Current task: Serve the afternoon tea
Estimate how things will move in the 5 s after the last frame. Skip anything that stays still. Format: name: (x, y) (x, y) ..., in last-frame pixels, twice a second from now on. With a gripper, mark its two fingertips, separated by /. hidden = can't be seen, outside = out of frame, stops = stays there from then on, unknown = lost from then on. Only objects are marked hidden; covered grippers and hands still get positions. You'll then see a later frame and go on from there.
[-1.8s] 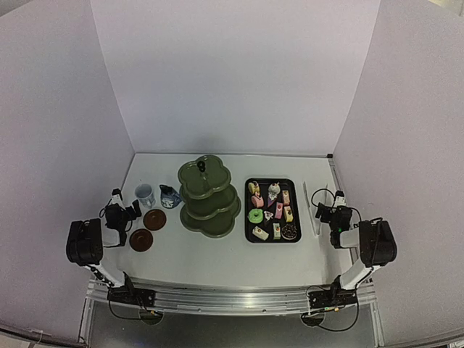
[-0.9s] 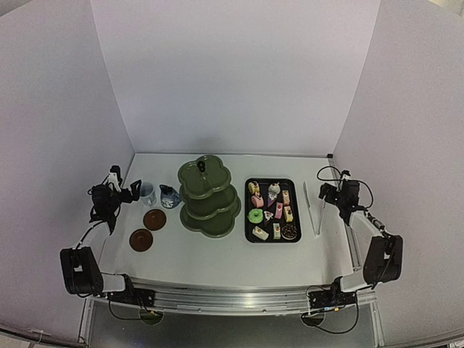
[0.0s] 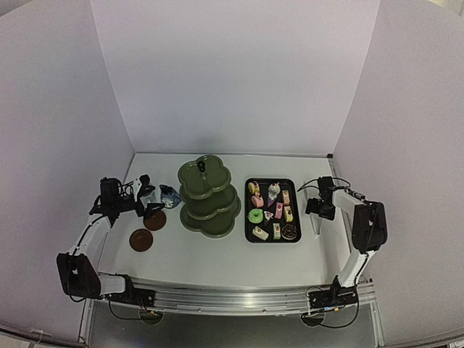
white serving tongs: (315, 208) (315, 208) (316, 201) (317, 191) (308, 198) (300, 212) (299, 219) (298, 220) (300, 217) (289, 203) (259, 195)
yellow cake slice: (289, 214) (289, 214) (289, 214) (289, 214) (289, 214) (289, 214) (289, 214) (289, 214) (289, 210) (287, 196) hidden
right gripper: (306, 212)/(324, 216) (309, 212)/(322, 215) (311, 205)/(321, 207) (313, 194)/(322, 194) (305, 202)/(314, 198) (298, 216)/(306, 212) (296, 222)/(305, 219) (296, 223)/(303, 220) (297, 221)/(305, 217) (288, 208)/(294, 204) (260, 200)/(264, 194)

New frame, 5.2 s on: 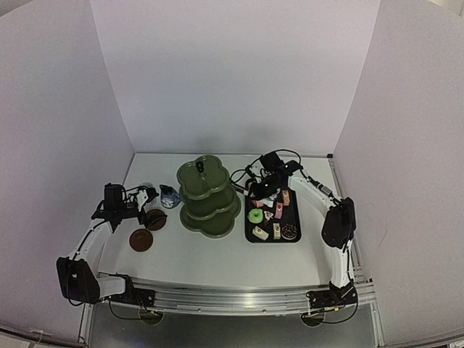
white serving tongs: (246, 192) (238, 198) (236, 201) (236, 202) (241, 203) (248, 204) (259, 205) (274, 205) (280, 212) (283, 218) (274, 218)
pink cake slice: (279, 210) (279, 210) (279, 210) (279, 210) (279, 210) (279, 210) (279, 210) (279, 210) (279, 210) (279, 210) (268, 209)
left gripper: (160, 194)/(167, 215) (160, 195)/(168, 217) (174, 206)/(175, 228) (176, 206)/(178, 228) (178, 204)/(180, 225) stops
right gripper: (249, 197)/(252, 191) (240, 204)/(244, 198) (239, 207)/(243, 200) (236, 208)/(242, 200) (240, 210)/(247, 202) (247, 210)/(254, 202) (258, 211)/(265, 204) (272, 210)/(281, 206) (277, 217)/(286, 214) (280, 222)/(288, 220) (272, 222)/(279, 219)

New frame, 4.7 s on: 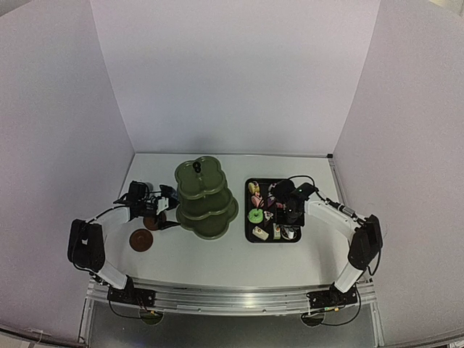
white serving tongs: (283, 220) (268, 218) (253, 215) (246, 215) (243, 216) (245, 214) (260, 205) (282, 207) (291, 209) (292, 207) (286, 213)
pink cake slice: (279, 210) (261, 208) (242, 207) (233, 207) (229, 208) stops
right gripper: (280, 223)/(288, 221) (266, 222)/(273, 218) (253, 220)/(259, 215) (246, 220)/(252, 214) (242, 221)/(249, 214) (243, 219)/(250, 213) (258, 211)/(267, 206) (278, 212)/(287, 209) (287, 214)/(296, 211) (289, 212)/(297, 210) (284, 218)/(292, 215)

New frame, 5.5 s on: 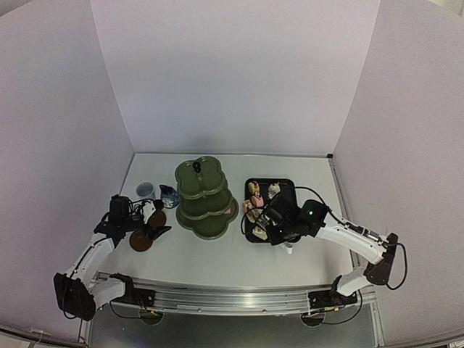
white serving tongs: (268, 228) (241, 240) (234, 234) (233, 232) (236, 233) (249, 233) (265, 224) (267, 217) (269, 212) (269, 212) (270, 204)
salmon cake slice: (248, 207) (220, 224) (218, 220) stops
pink roll cake: (257, 201) (257, 201) (257, 201) (257, 201) (257, 201) (257, 201) (257, 201) (257, 201) (257, 201) (257, 201) (255, 189)
left gripper: (162, 208)/(172, 228) (156, 210)/(168, 228) (157, 212)/(169, 231) (157, 214)/(169, 232) (157, 214)/(169, 232) stops
right gripper: (268, 234)/(275, 229) (240, 245)/(246, 239) (233, 239)/(239, 233) (232, 237)/(239, 231) (234, 238)/(241, 231) (247, 238)/(255, 232) (264, 230)/(272, 224) (265, 223)/(274, 217) (266, 217)/(275, 211) (267, 217)/(273, 212) (270, 210)/(276, 205)

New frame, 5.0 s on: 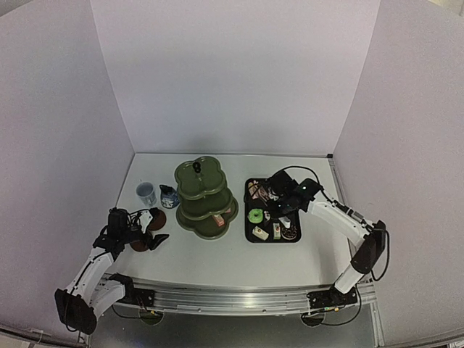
white serving tongs: (270, 204) (253, 233) (228, 251) (207, 245) (207, 239) (215, 239) (219, 240) (221, 241) (222, 240) (229, 240) (248, 240)
pink roll cake: (255, 189) (232, 216) (203, 234) (188, 226) (193, 221) (204, 220) (206, 221) stops
right gripper: (270, 210)/(276, 205) (254, 239)/(260, 234) (229, 256)/(235, 250) (206, 249)/(212, 243) (204, 243)/(212, 238) (213, 244)/(220, 239) (216, 245)/(224, 241) (218, 246)/(226, 241) (219, 245)/(228, 240) (226, 245)/(235, 239) (245, 245)/(253, 239)

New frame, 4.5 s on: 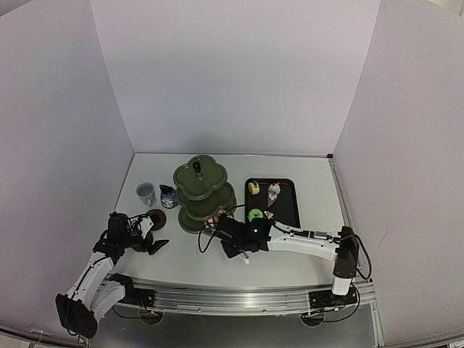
white serving tongs: (230, 240) (249, 240) (277, 241) (296, 241) (296, 241) (295, 243) (294, 240) (295, 232) (259, 243) (232, 240) (207, 236)
chocolate sprinkle donut: hidden hidden hidden (289, 231) (288, 231) (288, 230) (287, 225) (286, 217) (239, 227) (214, 225) (192, 222)
left gripper: (159, 222)/(169, 241) (159, 222)/(169, 241) (159, 222)/(169, 241) (159, 222)/(169, 241) (159, 222)/(169, 241) (159, 222)/(169, 241) (159, 222)/(169, 241) (159, 222)/(169, 241) (156, 219)/(168, 237) (152, 217)/(165, 234) (149, 214)/(163, 231)
right gripper: (227, 245)/(236, 239) (246, 245)/(255, 239) (273, 245)/(283, 241) (291, 245)/(302, 242) (291, 245)/(302, 241) (291, 246)/(300, 242) (291, 243)/(300, 239) (293, 236)/(301, 232) (258, 247)/(264, 241) (231, 244)/(238, 238) (205, 240)/(212, 234)

